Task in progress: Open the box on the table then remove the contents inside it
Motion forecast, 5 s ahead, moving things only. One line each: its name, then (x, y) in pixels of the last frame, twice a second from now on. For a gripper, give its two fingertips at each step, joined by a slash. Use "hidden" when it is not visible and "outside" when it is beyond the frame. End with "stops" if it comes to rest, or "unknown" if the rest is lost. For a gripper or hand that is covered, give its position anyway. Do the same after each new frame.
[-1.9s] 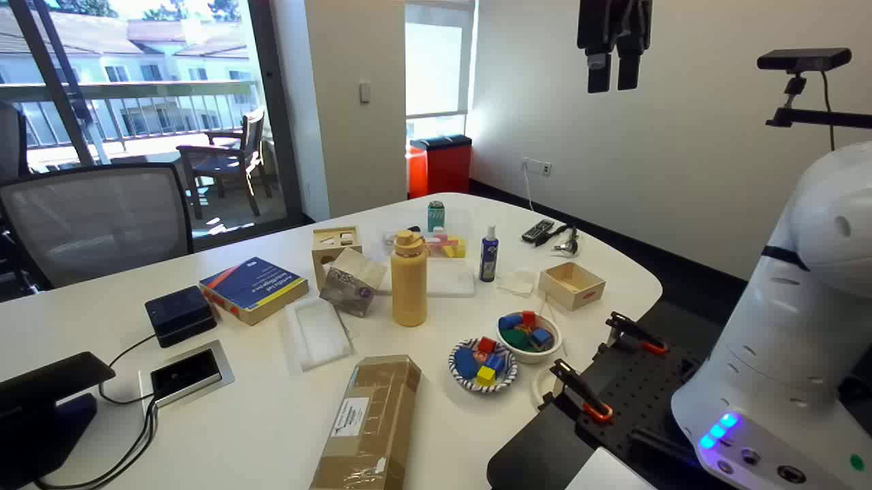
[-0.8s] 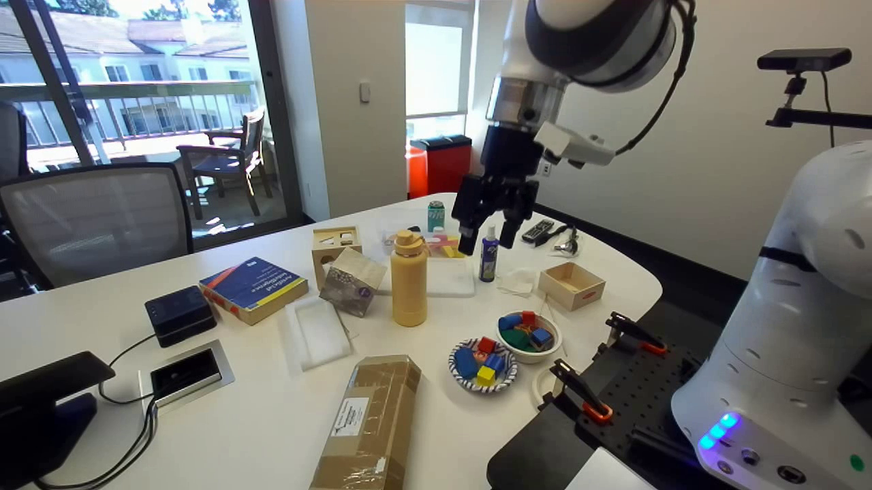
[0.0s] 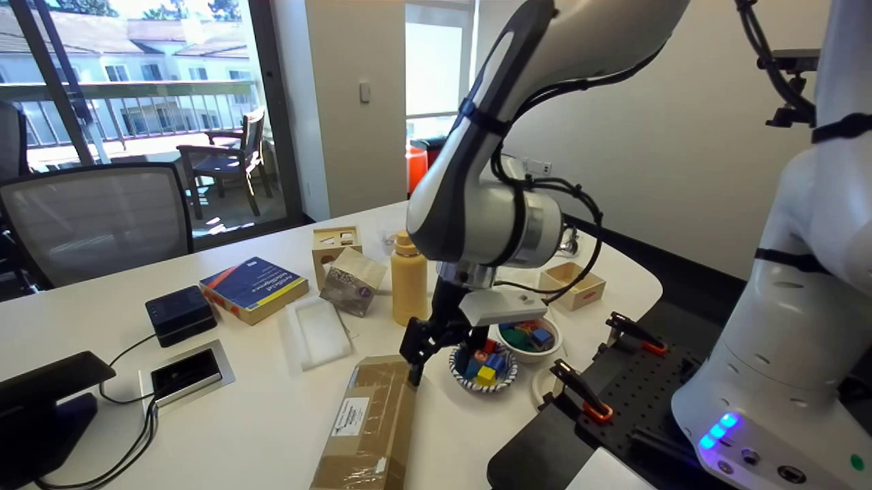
brown cardboard box with lid: (367, 429) (367, 429) (366, 429) (365, 429) (360, 428) (344, 428) (336, 430) (329, 430) (319, 430) (322, 430) (331, 426)
white foam sheet: hidden hidden hidden hidden hidden hidden (343, 436) (339, 436) (336, 436) (341, 433) (354, 421)
gripper: (459, 369)/(418, 380) (443, 396)/(403, 401) (438, 412)/(400, 418) (422, 427)/(384, 433) (405, 425)/(367, 428) (379, 413)/(340, 415) (348, 403)/(307, 406) (328, 393)/(285, 397) (306, 376)/(262, 389) (300, 425)/(260, 457) (295, 415)/(260, 457)

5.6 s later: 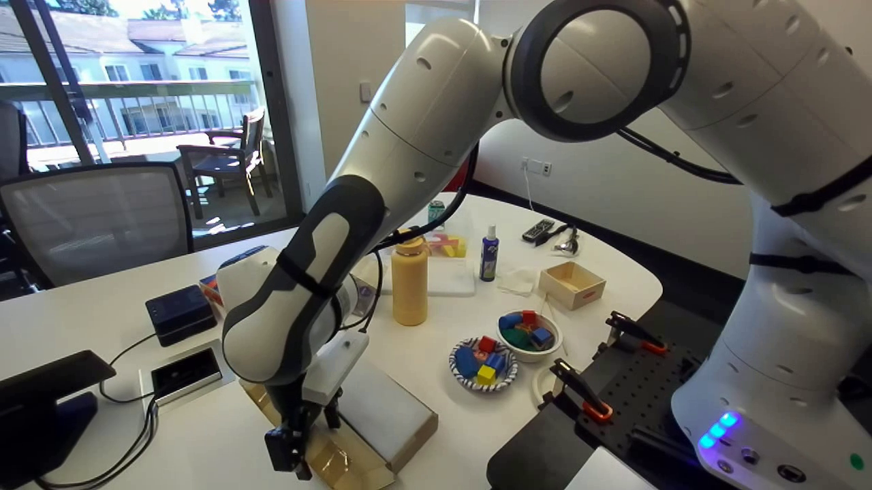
brown cardboard box with lid: (343, 421) (355, 426) (360, 426) stops
white foam sheet: (372, 404) (382, 404) (387, 406) (389, 409) stops
gripper: (333, 429)/(306, 475) (364, 445)/outside (384, 451)/outside (385, 448)/outside (364, 438)/(328, 464) (342, 418)/(300, 435) (360, 354)/(322, 368) (410, 341)/(376, 363) (408, 353)/(373, 374) (392, 346)/(357, 365) (389, 357)/(357, 375)

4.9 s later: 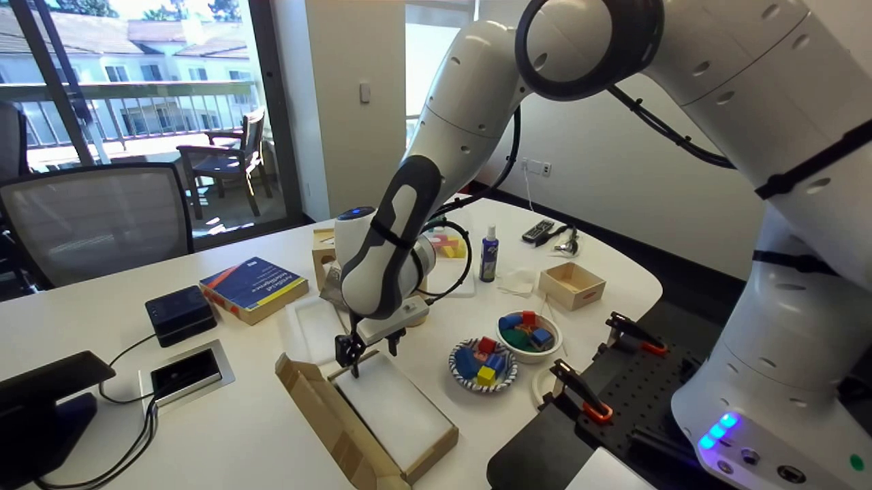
gripper: (391, 354)/(356, 373) (378, 361)/(359, 372) (368, 366)/(368, 366) (360, 370)/(359, 370) (353, 364)/(343, 367) (371, 376)/(338, 389) (365, 372)/(326, 394) (362, 386)/(324, 413) (361, 379)/(326, 407) (361, 378)/(329, 409) (354, 388)/(331, 415)

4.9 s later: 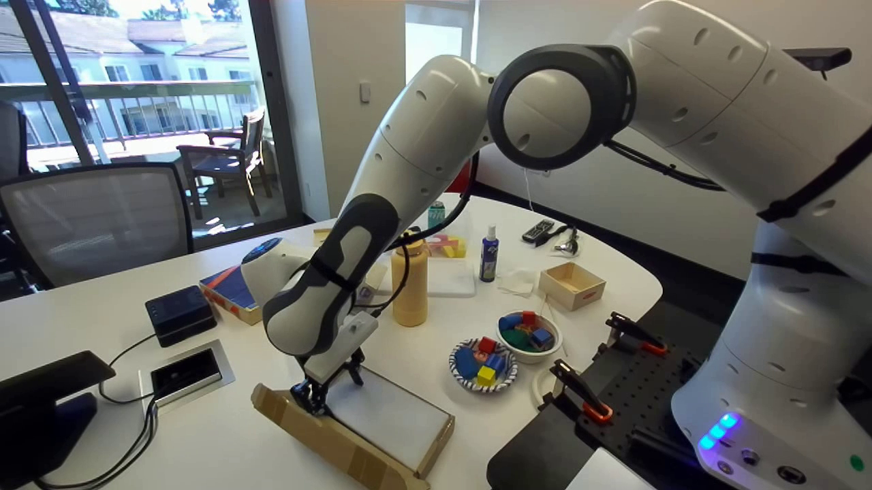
white foam sheet: (381, 415) (384, 412) (383, 408) (374, 384) (362, 348) (350, 312) (347, 308) (348, 322) stops
gripper: (357, 384)/(330, 414) (348, 397)/(336, 410) (345, 400)/(341, 405) (328, 384)/(323, 389) (320, 321)/(316, 326) (316, 285)/(314, 290) (315, 297)/(309, 310) (316, 313)/(293, 344) (317, 338)/(280, 369) (366, 376)/(326, 405) (388, 401)/(347, 425)

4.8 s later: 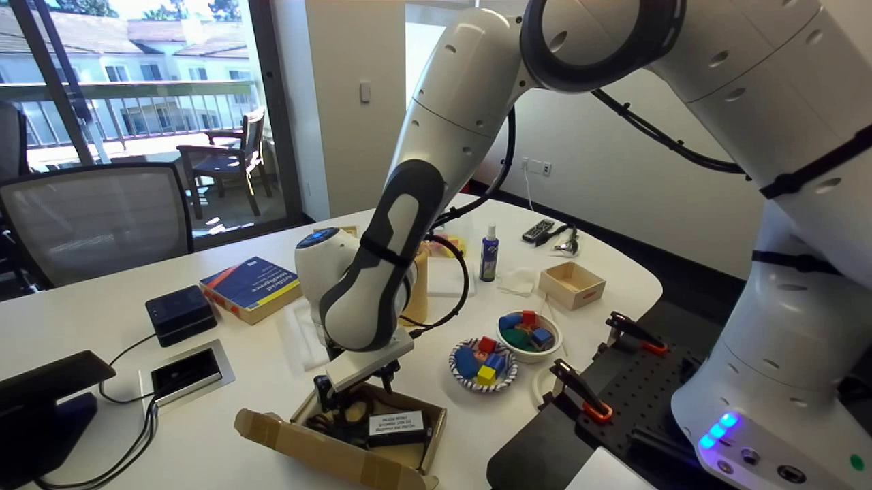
brown cardboard box with lid: (346, 434) (346, 434) (345, 435) (339, 440) (337, 442) (336, 441) (331, 439) stops
black power adapter with cable: (372, 423) (372, 423) (372, 423) (369, 424) (367, 425) (366, 425) (358, 426) stops
gripper: (385, 391)/(344, 417) (385, 405)/(343, 426) (383, 407)/(341, 429) (370, 420)/(337, 438) (346, 429)/(337, 433) (344, 430)/(339, 432) (356, 418)/(324, 425) (363, 408)/(317, 413) (374, 406)/(330, 413) stops

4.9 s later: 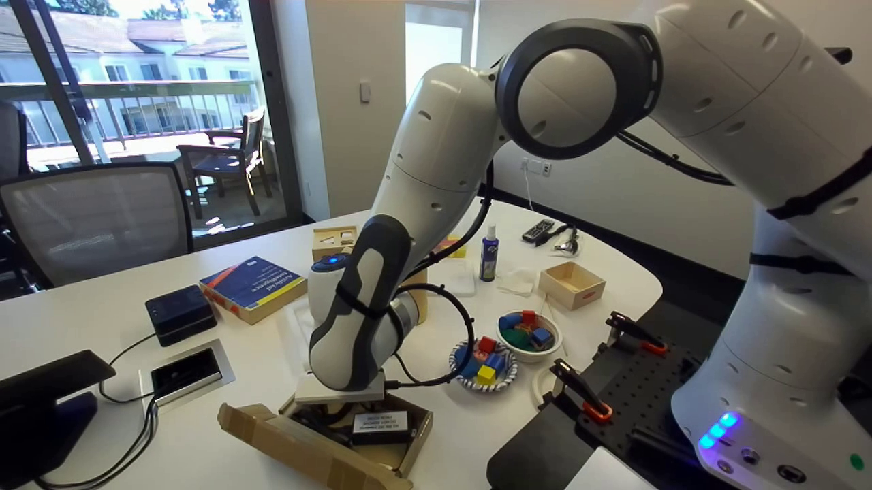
brown cardboard box with lid: (330, 436) (330, 436) (330, 436) (328, 435) (322, 434) (301, 435) (291, 443) (287, 420) (284, 398) stops
black power adapter with cable: (356, 423) (356, 423) (356, 423) (354, 423) (349, 420) (316, 414) (284, 395) (291, 334) (299, 274) (318, 240) (328, 259)
gripper: (370, 411)/(326, 415) (373, 407)/(331, 404) (370, 408)/(336, 405) (363, 414)/(352, 413) (355, 412)/(355, 412) (313, 389)/(313, 389) (273, 339)/(273, 339) (260, 250)/(260, 250) (284, 192)/(284, 192) (306, 156)/(306, 156) (308, 155)/(308, 155)

